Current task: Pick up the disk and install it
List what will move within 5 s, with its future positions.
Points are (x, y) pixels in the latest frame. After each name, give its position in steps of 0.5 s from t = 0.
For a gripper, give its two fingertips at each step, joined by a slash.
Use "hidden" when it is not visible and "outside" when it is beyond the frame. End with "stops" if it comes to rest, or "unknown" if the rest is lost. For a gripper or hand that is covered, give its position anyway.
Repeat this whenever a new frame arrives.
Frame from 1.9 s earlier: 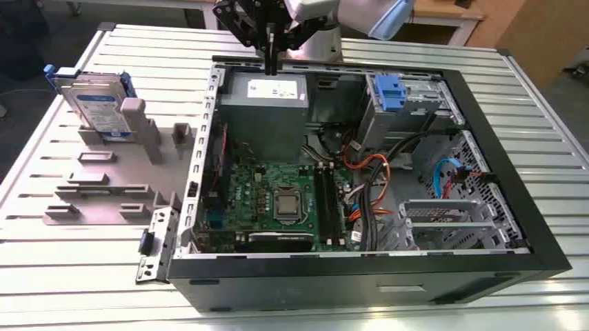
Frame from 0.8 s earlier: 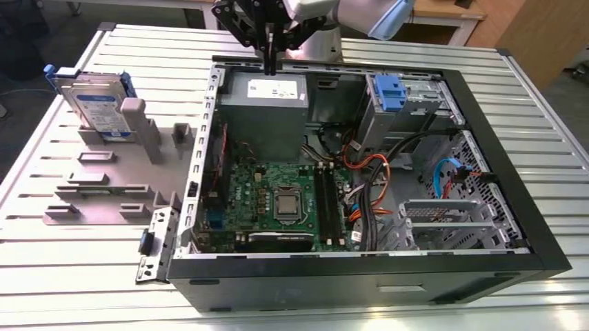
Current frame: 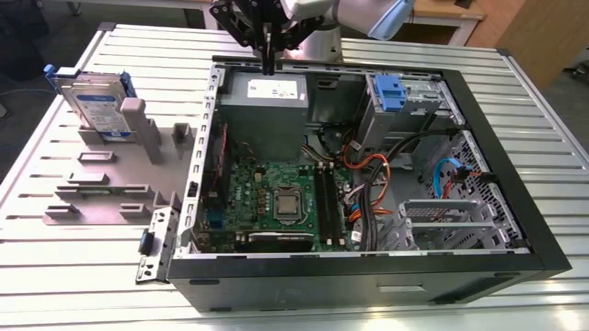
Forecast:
gripper: (272, 73)/(268, 73) (270, 73)/(267, 72) (269, 73)/(265, 72) (267, 73)/(263, 72) (265, 73)/(261, 72) (263, 72)/(260, 72) (262, 72)/(258, 72) (260, 72)/(256, 72) (258, 72)/(254, 72) stops

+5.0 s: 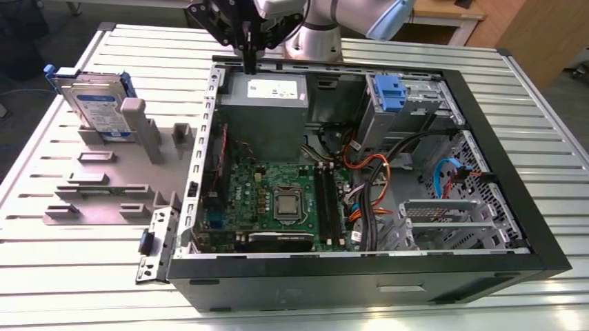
gripper: (255, 72)/(251, 72) (254, 72)/(250, 72) (252, 72)/(248, 72) (250, 72)/(246, 72) (248, 72)/(245, 72) (246, 72)/(243, 72) (245, 72)/(241, 72) (243, 72)/(240, 71) stops

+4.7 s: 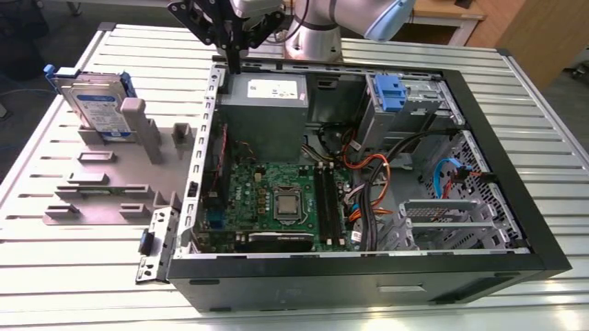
gripper: (240, 72)/(236, 71) (238, 72)/(234, 71) (236, 71)/(232, 71) (233, 71)/(230, 71) (231, 71)/(228, 71) (229, 71)/(225, 71) (227, 71)/(223, 71) (225, 71)/(221, 71) (223, 71)/(219, 71) stops

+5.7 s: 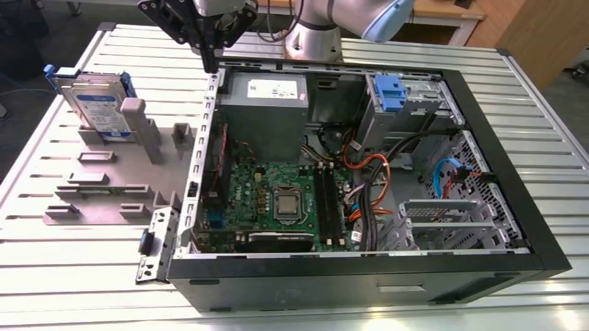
gripper: (217, 71)/(213, 71) (215, 71)/(211, 71) (213, 71)/(209, 71) (211, 71)/(208, 71) (210, 71)/(206, 71) (208, 71)/(204, 71) (206, 71)/(203, 71) (205, 71)/(201, 71) (203, 71)/(199, 71) stops

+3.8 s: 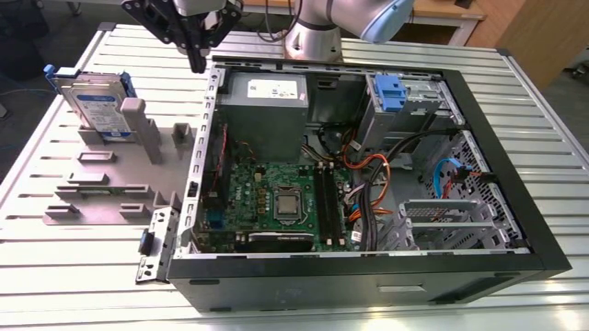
gripper: (204, 71)/(200, 71) (202, 71)/(198, 71) (200, 71)/(196, 71) (198, 71)/(195, 71) (197, 71)/(193, 71) (195, 71)/(191, 71) (193, 71)/(189, 71) (191, 71)/(187, 71) (189, 71)/(186, 70) stops

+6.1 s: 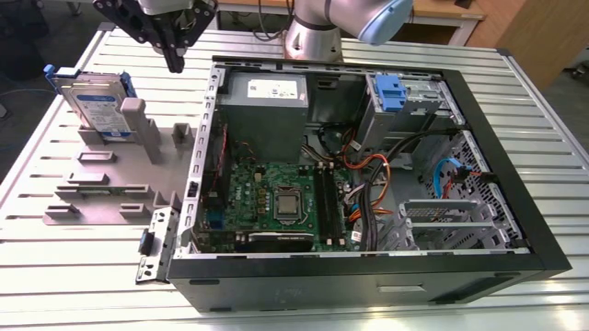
gripper: (182, 71)/(178, 70) (179, 71)/(175, 70) (175, 70)/(171, 70) (169, 70)/(165, 69) (162, 68)/(158, 67) (154, 66)/(151, 66) (153, 66)/(149, 66) (152, 66)/(148, 66) stops

